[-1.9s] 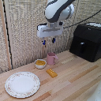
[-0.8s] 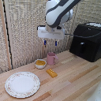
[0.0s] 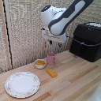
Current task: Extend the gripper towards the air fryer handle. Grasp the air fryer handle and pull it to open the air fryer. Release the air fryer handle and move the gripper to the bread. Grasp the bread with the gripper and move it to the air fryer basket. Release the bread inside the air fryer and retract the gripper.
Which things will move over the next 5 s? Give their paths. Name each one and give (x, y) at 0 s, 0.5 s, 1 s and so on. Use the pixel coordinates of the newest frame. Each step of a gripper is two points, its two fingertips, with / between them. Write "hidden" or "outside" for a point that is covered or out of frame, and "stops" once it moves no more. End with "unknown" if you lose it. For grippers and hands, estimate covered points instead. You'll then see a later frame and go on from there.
black air fryer basket: (88, 47) (88, 47) (88, 47) (88, 47) (88, 47) (88, 47) (88, 47) (88, 47) (88, 47) (88, 48) (85, 49)
gripper: (60, 46)/(52, 44) (61, 45)/(54, 42) (65, 43)/(58, 40) (71, 43)/(64, 41) (75, 45)/(69, 42) (79, 46)/(74, 43) (84, 47)/(78, 45) (86, 48)/(80, 46) (84, 49)/(81, 48) (84, 49)/(80, 48) (81, 51)/(78, 50)

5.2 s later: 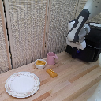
black air fryer basket: (84, 50) (83, 51) (80, 52) (79, 53) (79, 53) stops
gripper: (79, 52)/(76, 51) (77, 53)/(74, 52) (74, 55)/(72, 53) (72, 56)/(69, 55) (71, 57)/(69, 55) (72, 58)/(68, 56) (73, 52)/(67, 51) (72, 43)/(64, 43) (69, 40)/(59, 40) (65, 41)/(55, 41) (63, 47)/(53, 48)

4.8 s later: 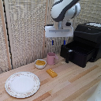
golden bread piece: (52, 73) (52, 73) (52, 73) (52, 73) (52, 73) (52, 73) (52, 73) (52, 73) (52, 73) (52, 65) (51, 52)
gripper: (64, 44)/(54, 44) (64, 52)/(54, 54) (64, 59)/(55, 62) (62, 66)/(54, 69) (60, 70)/(52, 73) (59, 69)/(51, 72) (58, 70)/(51, 73) (58, 72)/(51, 75) (55, 72)/(50, 74) (54, 64)/(49, 66) (53, 52)/(48, 53)

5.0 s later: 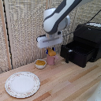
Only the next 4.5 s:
golden bread piece: (51, 52) (54, 41) (60, 35) (66, 35) (74, 37) (77, 41) (75, 45) hidden hidden hidden
gripper: (53, 52)/(48, 53) (56, 41)/(50, 42) (62, 35)/(56, 35) (69, 35)/(63, 35) (77, 37)/(71, 37) (82, 41)/(76, 41) (79, 45)/(74, 45) (80, 47)/(74, 46) (80, 49)/(74, 48) (82, 48)/(74, 47)

